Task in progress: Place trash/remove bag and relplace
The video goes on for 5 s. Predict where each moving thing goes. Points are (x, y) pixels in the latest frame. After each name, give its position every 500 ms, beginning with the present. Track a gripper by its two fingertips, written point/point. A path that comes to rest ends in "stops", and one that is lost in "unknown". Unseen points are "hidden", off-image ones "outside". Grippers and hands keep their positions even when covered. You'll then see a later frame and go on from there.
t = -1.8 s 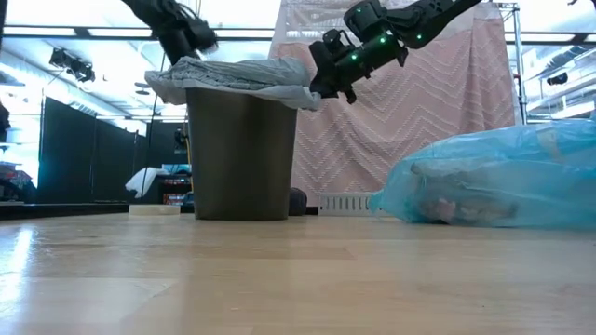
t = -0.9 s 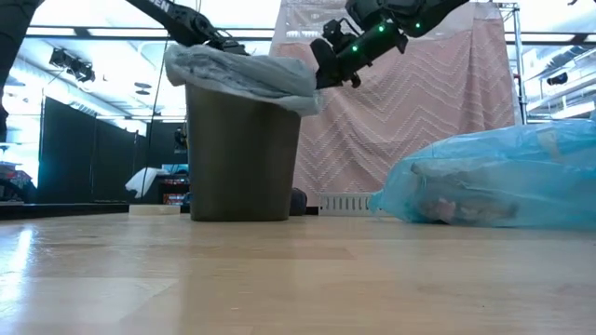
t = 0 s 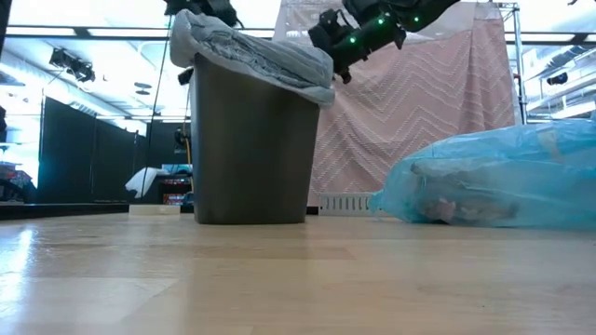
dark gray trash bin: (254, 130) (254, 130) (265, 130) (284, 129) (285, 127) (281, 126) (276, 123) (270, 121) (271, 121) (274, 122) (276, 123)
white trash bag: (253, 58) (250, 59) (267, 60) (286, 56) (284, 55) (277, 55) (272, 55) (267, 55) (268, 54) stops
robot's left gripper: (231, 101)/(231, 101) (203, 119)/(203, 118) (199, 143)/(199, 142) (232, 136)/(233, 136) (227, 136)/(228, 136) (230, 136)/(230, 135) (232, 135)/(232, 135) (233, 135)/(233, 135) (234, 132)/(234, 132) (248, 86)/(249, 86) (253, 29)/(254, 27)
robot's right gripper: (298, 82)/(298, 82) (279, 94)/(279, 94) (277, 94)/(277, 94) (279, 98)/(279, 98) (286, 105)/(286, 105) (290, 110)/(290, 110) (293, 113)/(293, 113) (298, 119)/(298, 119) (298, 119)/(298, 119) (300, 123)/(302, 128) (297, 105)/(300, 121)

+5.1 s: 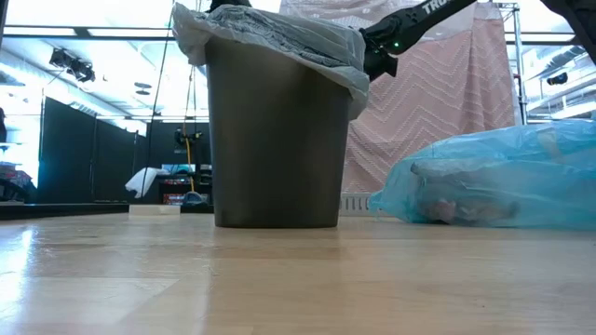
robot's left gripper: (255, 21)/(257, 18) (236, 32)/(238, 29) (245, 42)/(252, 31) (248, 35)/(255, 22) (243, 66)/(251, 54) (255, 59)/(263, 46) (250, 76)/(258, 64) (265, 47)/(265, 46) (255, 61)/(256, 60) (256, 60)/(257, 59) (240, 69)/(241, 68)
robot's right gripper: (299, 105)/(302, 122) (301, 107)/(306, 123) (296, 101)/(301, 117) (303, 77)/(305, 96) (303, 77)/(306, 97) (303, 78)/(306, 97) (303, 78)/(306, 97) (303, 79)/(306, 97) (311, 49)/(311, 61) (292, 44)/(292, 44) (298, 73)/(298, 73)

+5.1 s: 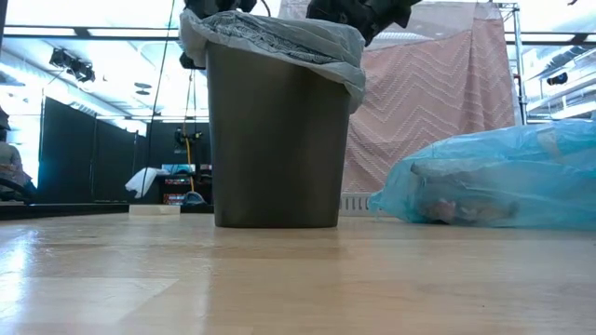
dark gray trash bin: (277, 123) (264, 123) (264, 122) (272, 119) (282, 116) (284, 116) (286, 115) (286, 115) (288, 115) (296, 114) (299, 114)
white trash bag: (274, 53) (265, 54) (266, 54) (272, 52) (282, 46) (285, 45) (287, 44) (288, 44) (291, 46) (298, 45) (301, 45)
robot's left gripper: (233, 73)/(234, 72) (224, 86)/(224, 86) (226, 107)/(226, 106) (237, 119)/(237, 119) (256, 116)/(257, 116) (253, 113)/(258, 103) (250, 100)/(258, 85) (243, 131)/(252, 117) (256, 150)/(266, 132) (264, 143)/(274, 124) (261, 111)/(264, 86)
robot's right gripper: (298, 73)/(298, 73) (298, 74)/(298, 74) (298, 76)/(298, 76) (310, 54)/(310, 54) (328, 65)/(328, 65) (328, 65)/(328, 65) (334, 70)/(334, 70) (335, 70)/(335, 70) (335, 70)/(335, 70) (336, 71)/(336, 71) (342, 76)/(342, 76)

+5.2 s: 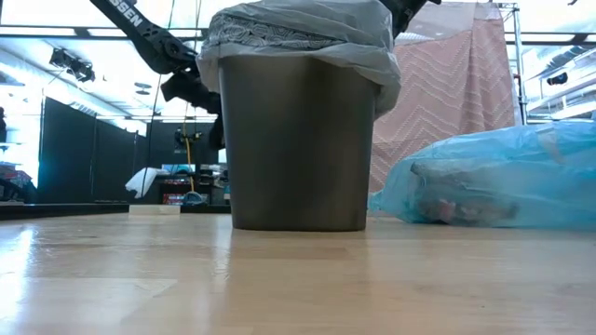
dark gray trash bin: (299, 114) (299, 114) (299, 114) (299, 114) (299, 114) (299, 114) (299, 114) (308, 113) (313, 114) (311, 119) (323, 119)
white trash bag: (301, 46) (300, 45) (300, 45) (300, 45) (300, 45) (300, 45) (300, 45) (308, 44) (308, 62) (300, 82) (306, 81)
robot's left gripper: (260, 127)/(264, 104) (243, 131)/(247, 107) (224, 135)/(230, 112) (182, 71)/(182, 69) (188, 49)/(188, 49) (208, 52)/(208, 52) (228, 86)/(228, 86) (244, 108)/(244, 108) (250, 147)/(250, 147) (247, 183)/(248, 182) (254, 181)/(255, 180)
robot's right gripper: (342, 76)/(342, 76) (346, 79)/(346, 79) (351, 81)/(351, 81) (375, 99)/(375, 99) (398, 79)/(398, 79) (393, 86)/(393, 86) (395, 95)/(395, 95) (380, 105)/(380, 105) (378, 147)/(378, 147) (372, 156)/(372, 156) (372, 158)/(372, 158)

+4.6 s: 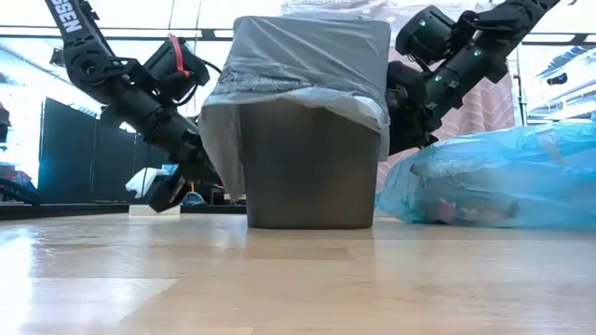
dark gray trash bin: (310, 120) (326, 119) (337, 117) stops
white trash bag: (298, 86) (308, 80) (332, 62) (335, 66) (336, 73) (334, 78) stops
robot's left gripper: (246, 190)/(246, 190) (266, 158)/(266, 157) (269, 130)/(270, 129) (268, 104)/(268, 103) (244, 150)/(244, 147) (247, 111)/(247, 109) (225, 54)/(224, 53) (177, 55)/(176, 54) (146, 37)/(145, 36) (147, 35)/(146, 35) (152, 41)/(151, 41)
robot's right gripper: (372, 157)/(372, 157) (372, 152)/(372, 152) (382, 138)/(382, 138) (399, 149)/(399, 149) (415, 161)/(416, 164) (405, 76)/(407, 90) (481, 34)/(481, 44) (467, 38)/(464, 44) (463, 87)/(463, 87) stops

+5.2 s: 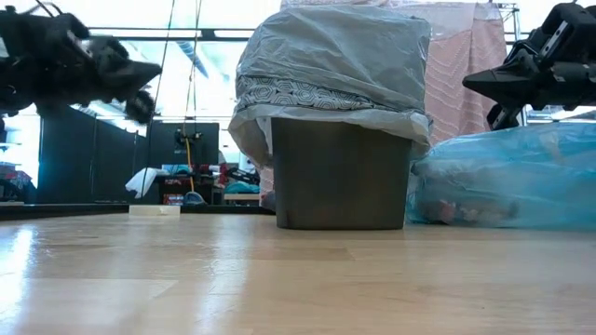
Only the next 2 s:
robot's left gripper: (161, 66)/(160, 66) (166, 69)/(165, 68) outside outside outside

